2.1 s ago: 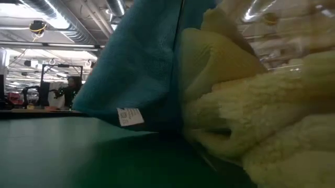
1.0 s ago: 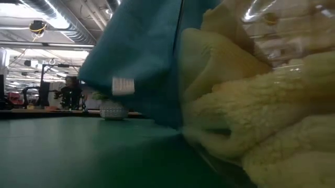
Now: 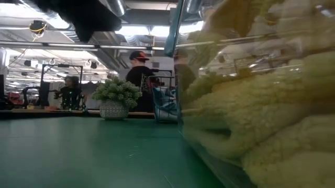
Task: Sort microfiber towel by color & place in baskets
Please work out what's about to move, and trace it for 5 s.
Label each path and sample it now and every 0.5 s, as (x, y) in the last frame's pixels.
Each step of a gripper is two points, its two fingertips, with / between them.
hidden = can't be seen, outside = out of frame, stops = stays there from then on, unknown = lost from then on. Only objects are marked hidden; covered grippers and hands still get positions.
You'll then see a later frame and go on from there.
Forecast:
blue microfiber towel: (186, 25) (180, 59) (182, 74) (182, 80) (178, 86) (174, 88) stops
yellow microfiber towel: (234, 18) (251, 15) (254, 15) (254, 15) (255, 15) (260, 15) (275, 18) (290, 24) (293, 26) stops
robot's left gripper: (120, 26)/(119, 22) (129, 28)/(128, 24) (134, 29)/(133, 26) (136, 36)/(135, 33) (128, 25)/(127, 23) (114, 25)/(112, 22) (96, 37)/(94, 35) (87, 47)/(85, 45) (91, 52)/(89, 50) (92, 55)/(90, 53) (93, 55)/(91, 53)
robot's right gripper: outside (181, 23)/(181, 23) (179, 63)/(179, 63) (179, 72)/(181, 72) (185, 60)/(188, 61) (196, 27)/(197, 33) (214, 4)/(214, 12) (240, 5)/(239, 14) (259, 12)/(256, 23) (257, 41)/(254, 50) (255, 65)/(254, 72)

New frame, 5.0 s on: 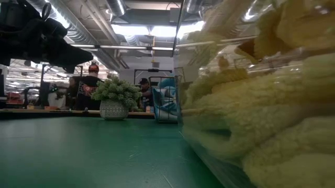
robot's left gripper: (93, 55)/(91, 53) (92, 54)/(90, 52) (85, 38)/(82, 36) (77, 31)/(72, 28) (79, 32)/(74, 30) (89, 45)/(87, 44) stops
robot's right gripper: (255, 65)/(254, 72) (255, 65)/(254, 72) (265, 48)/(259, 58) (277, 34)/(266, 46) stops

